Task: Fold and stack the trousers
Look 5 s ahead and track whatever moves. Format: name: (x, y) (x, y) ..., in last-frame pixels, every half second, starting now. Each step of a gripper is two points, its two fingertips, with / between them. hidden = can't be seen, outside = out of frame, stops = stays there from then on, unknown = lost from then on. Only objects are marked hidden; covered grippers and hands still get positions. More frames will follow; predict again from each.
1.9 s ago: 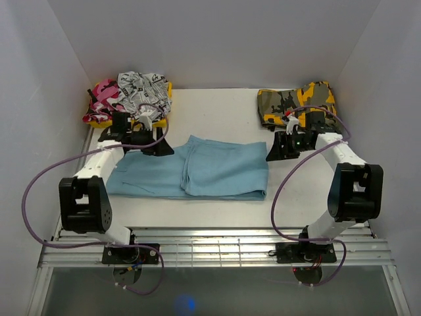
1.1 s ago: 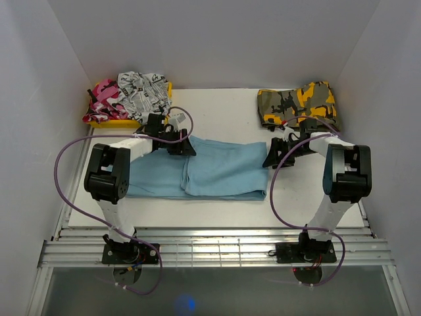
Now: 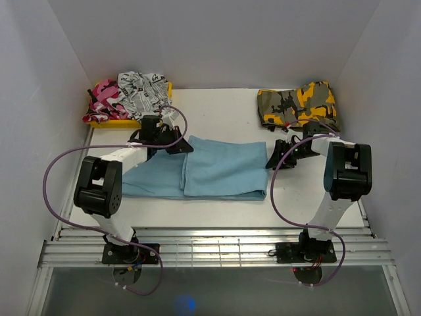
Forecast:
robot's left gripper: (192, 149)/(192, 149) (191, 156)/(191, 156) (185, 157)/(191, 156) (184, 159)/(193, 158) (184, 159)/(193, 158) (186, 159)/(192, 158) (186, 158)/(195, 157) (183, 149)/(192, 151) (193, 166)/(199, 165) (149, 145)/(158, 141) (104, 171)/(113, 164)
robot's right gripper: (266, 167)/(273, 169) (265, 172)/(274, 173) (271, 180)/(285, 169) (263, 193)/(275, 177) (258, 190)/(269, 173) (271, 188)/(272, 188) (267, 205)/(269, 185) (269, 170)/(281, 162) (269, 175)/(280, 176) (267, 172)/(272, 175) (269, 176)/(269, 176)

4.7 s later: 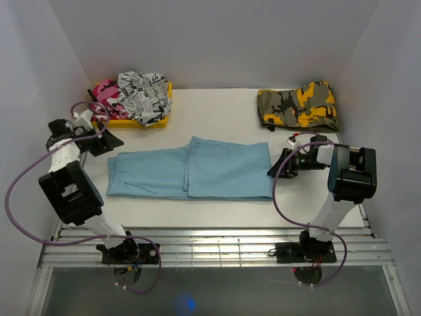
light blue trousers: (195, 171) (203, 170) (210, 170) (213, 168) (211, 167) (204, 167) (199, 168) (193, 168) (189, 167) stops
robot's left gripper: (115, 148)/(125, 143) (105, 172)/(113, 166) (113, 178)/(121, 172) (139, 177)/(141, 175) (156, 173)/(156, 173) (158, 172)/(158, 172) (160, 171)/(160, 171) (161, 172)/(161, 172) (155, 173)/(159, 167) (129, 167)/(137, 160) (142, 169)/(149, 165)
robot's right gripper: (267, 173)/(271, 176) (270, 175)/(270, 175) (283, 157)/(283, 157) (276, 147)/(276, 147) (235, 136)/(235, 136) (194, 146)/(194, 146) (172, 158)/(172, 158) (156, 160)/(156, 160) (150, 167)/(150, 167) (154, 151)/(162, 149) (223, 160)/(234, 157)

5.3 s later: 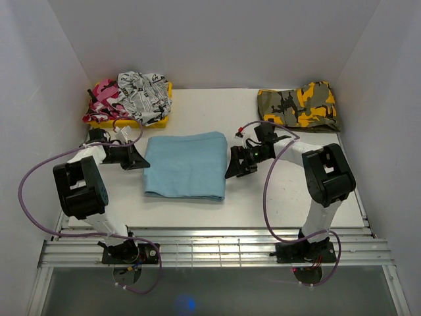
light blue trousers: (185, 166) (185, 163) (185, 162) (184, 163) (203, 145) (212, 137) stops
robot's left gripper: (149, 165)/(149, 165) (151, 155)/(151, 155) (150, 155)/(150, 155) (148, 161)/(154, 159) (148, 146)/(158, 159) (181, 146)/(186, 162) (219, 160)/(217, 172) (224, 159)/(224, 161) (225, 161)/(225, 162) (226, 160)/(227, 162) (227, 158)/(227, 159)
robot's right gripper: (225, 176)/(236, 176) (220, 175)/(228, 178) (219, 174)/(226, 177) (218, 176)/(218, 176) (241, 146)/(242, 146) (254, 153)/(264, 158) (262, 135)/(277, 134) (256, 165)/(266, 172) (247, 154)/(254, 163) (241, 151)/(248, 161) (239, 146)/(245, 157)

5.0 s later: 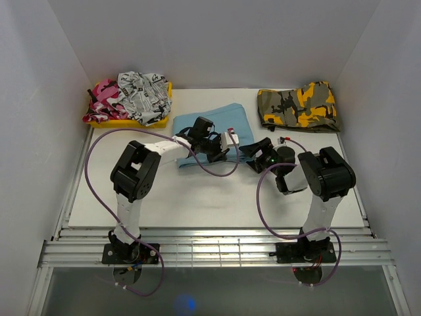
light blue trousers: (213, 136) (210, 135) (209, 128) (217, 126) (222, 123) (229, 116) (250, 102) (280, 92) (304, 101) (309, 103) (309, 103)
robot's left gripper: (227, 158)/(227, 159) (225, 159)/(226, 163) (200, 146)/(208, 156) (183, 157)/(193, 153) (195, 143)/(205, 136) (210, 132)/(210, 132) (230, 112)/(230, 112) (255, 104)/(258, 105) (225, 121)/(236, 121) (214, 131)/(225, 132) (203, 139)/(213, 141)
robot's right gripper: (240, 147)/(245, 159) (238, 152)/(239, 154) (236, 125)/(238, 125) (249, 124)/(252, 124) (251, 121)/(254, 121) (255, 112)/(258, 111) (280, 101)/(283, 101) (318, 92)/(321, 92) (335, 111)/(338, 112) (323, 116)/(340, 123) (299, 128)/(311, 137)

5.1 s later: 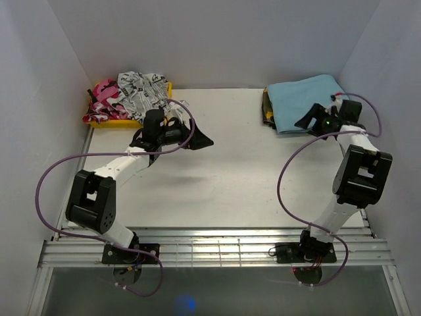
light blue trousers: (309, 103) (309, 103) (309, 103) (309, 103) (309, 103) (310, 103) (313, 102) (314, 100) (306, 98) (302, 99) (301, 99)
robot's left gripper: (203, 140)/(213, 142) (194, 142)/(205, 145) (185, 146)/(196, 147) (186, 148)/(196, 149) (184, 149)/(193, 149) (182, 150)/(191, 149) (182, 150)/(191, 149) (183, 153)/(191, 151) (183, 155)/(191, 153) (178, 136)/(189, 135) (146, 128)/(162, 127)
robot's right gripper: (296, 125)/(308, 132) (264, 97)/(278, 90) (268, 111)/(279, 102) (268, 99)/(283, 90) (271, 111)/(283, 102) (279, 107)/(282, 104) (283, 102)/(284, 101) (288, 90)/(289, 89) (271, 92)/(277, 88) (261, 97)/(278, 87) (306, 127)/(325, 122)

